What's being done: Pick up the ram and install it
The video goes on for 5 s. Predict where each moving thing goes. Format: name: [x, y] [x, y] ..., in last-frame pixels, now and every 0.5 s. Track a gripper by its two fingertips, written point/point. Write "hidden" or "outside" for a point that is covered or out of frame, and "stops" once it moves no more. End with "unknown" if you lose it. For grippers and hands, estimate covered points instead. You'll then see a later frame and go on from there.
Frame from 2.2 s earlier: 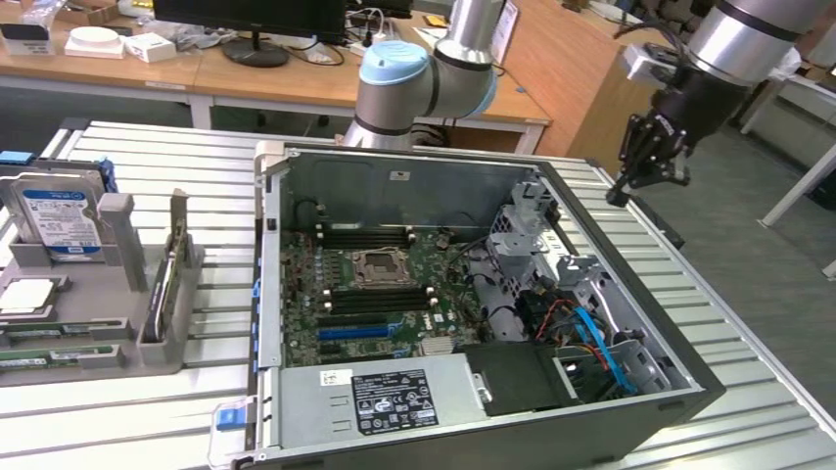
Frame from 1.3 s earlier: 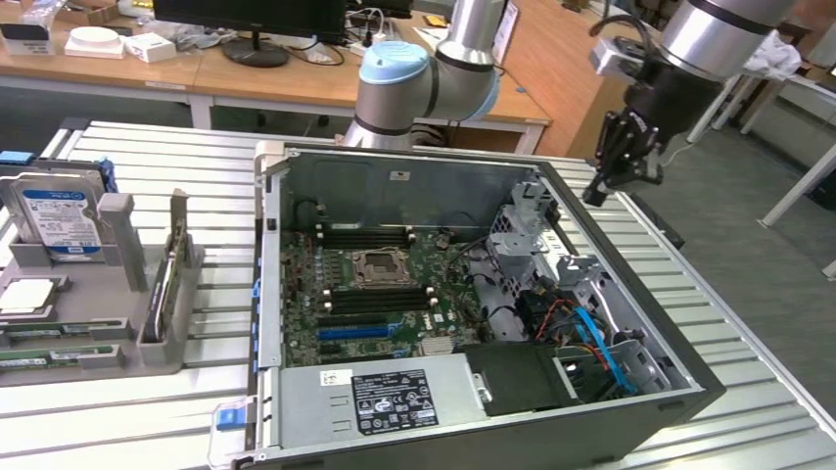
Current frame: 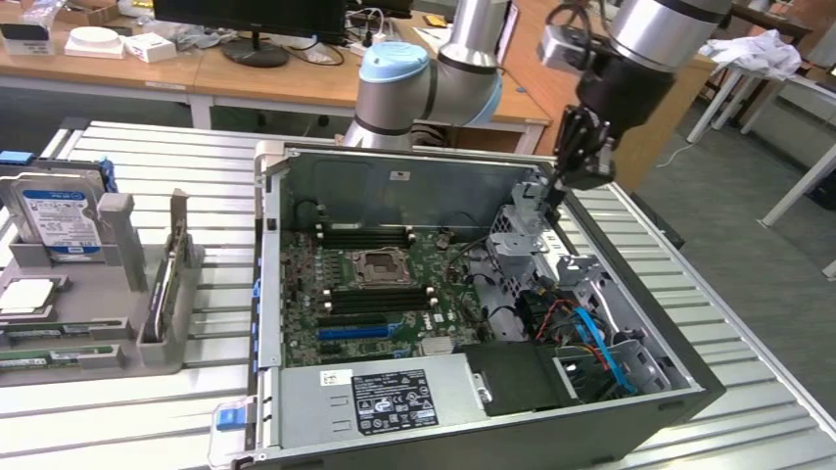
gripper: [550, 200]/[550, 200] [533, 199]/[533, 199] [530, 199]/[530, 200] stops

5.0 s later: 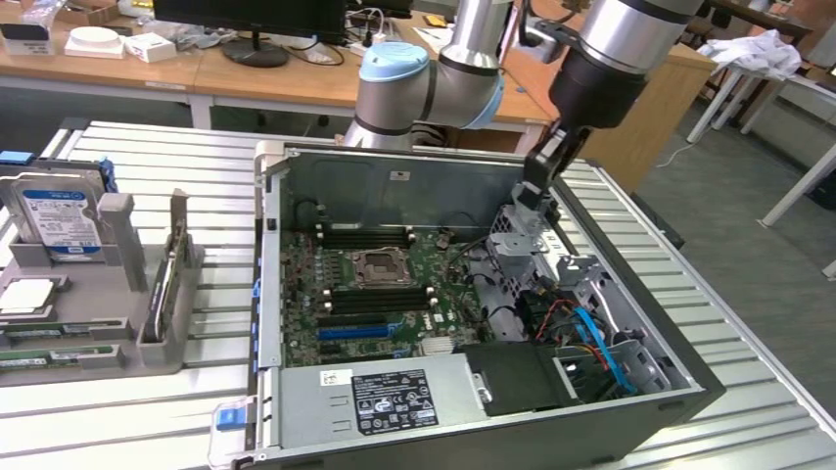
gripper: [528, 203]/[527, 204] [526, 204]/[526, 204] [525, 204]/[525, 204] [525, 204]/[525, 204] [525, 204]/[525, 204] [526, 204]/[526, 204] [526, 204]/[526, 204] [524, 204]/[524, 204] [507, 204]/[507, 204] [493, 203]/[493, 203] [475, 203]/[475, 203]

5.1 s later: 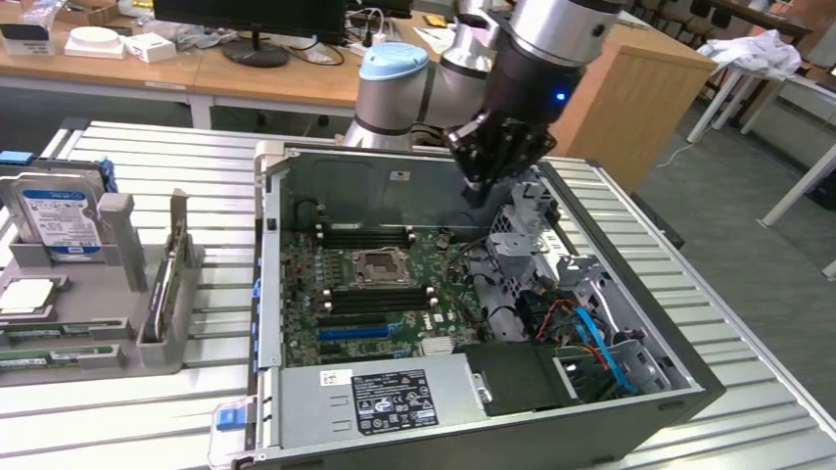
gripper: [471, 203]/[471, 203] [457, 202]/[457, 202] [456, 203]/[456, 203] [454, 204]/[454, 204] [452, 209]/[452, 209] [449, 215]/[449, 215] [447, 220]/[447, 220] [444, 226]/[444, 226] [442, 231]/[442, 231] stops

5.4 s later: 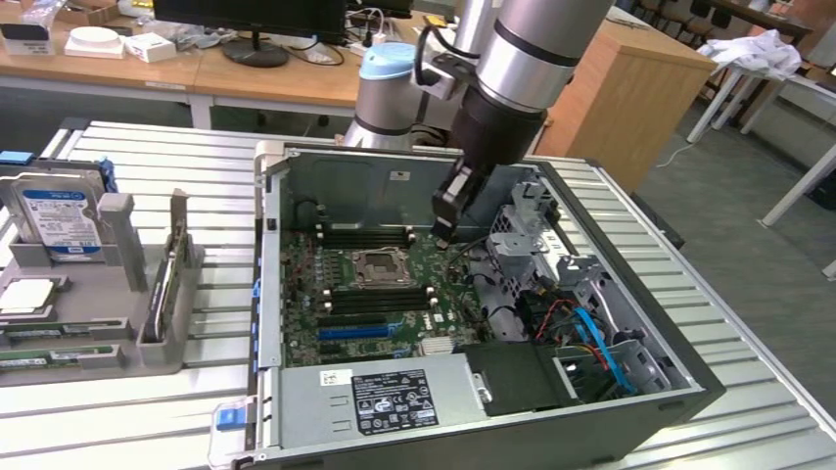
gripper: [441, 235]/[441, 235] [442, 233]/[442, 233] [444, 228]/[444, 228] [447, 222]/[447, 222] [449, 216]/[449, 216] [452, 210]/[452, 210] [455, 204]/[455, 204] [458, 198]/[458, 198] [461, 192]/[461, 192] stops

